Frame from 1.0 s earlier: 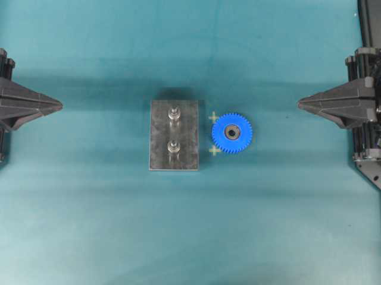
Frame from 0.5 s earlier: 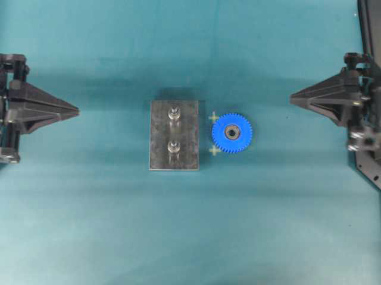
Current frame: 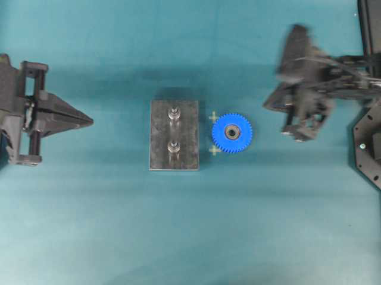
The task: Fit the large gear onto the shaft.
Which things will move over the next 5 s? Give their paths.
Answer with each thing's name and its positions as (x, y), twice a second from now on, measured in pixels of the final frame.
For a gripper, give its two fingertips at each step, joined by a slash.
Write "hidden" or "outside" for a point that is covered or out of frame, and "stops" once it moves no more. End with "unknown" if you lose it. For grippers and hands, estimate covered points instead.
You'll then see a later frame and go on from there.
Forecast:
large blue gear: (232, 133) (232, 133) (232, 133) (232, 133) (232, 133) (226, 129) (195, 112) (174, 106) stops
left gripper: (93, 121)/(93, 123) (97, 123)/(97, 125) (99, 123)/(99, 125) (98, 125)/(98, 127) (101, 128)/(101, 131) (102, 132)/(102, 134) (100, 132)/(100, 134) (97, 130)/(97, 133) stops
right gripper: (263, 105)/(264, 107) (245, 114)/(246, 116) (234, 124)/(235, 126) (232, 128)/(233, 131) (232, 131)/(232, 133) (226, 127)/(226, 130) (195, 111)/(195, 114) (174, 104)/(174, 108) stops

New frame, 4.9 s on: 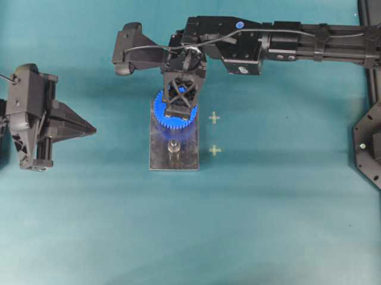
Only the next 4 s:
right gripper: (176, 106)/(176, 109) (174, 106)/(174, 109) (177, 108)/(177, 110) (184, 114)/(184, 116) (173, 112)/(173, 114) (166, 121)/(166, 123) (165, 114)/(165, 116) (172, 113)/(172, 116) (179, 120)/(179, 122)

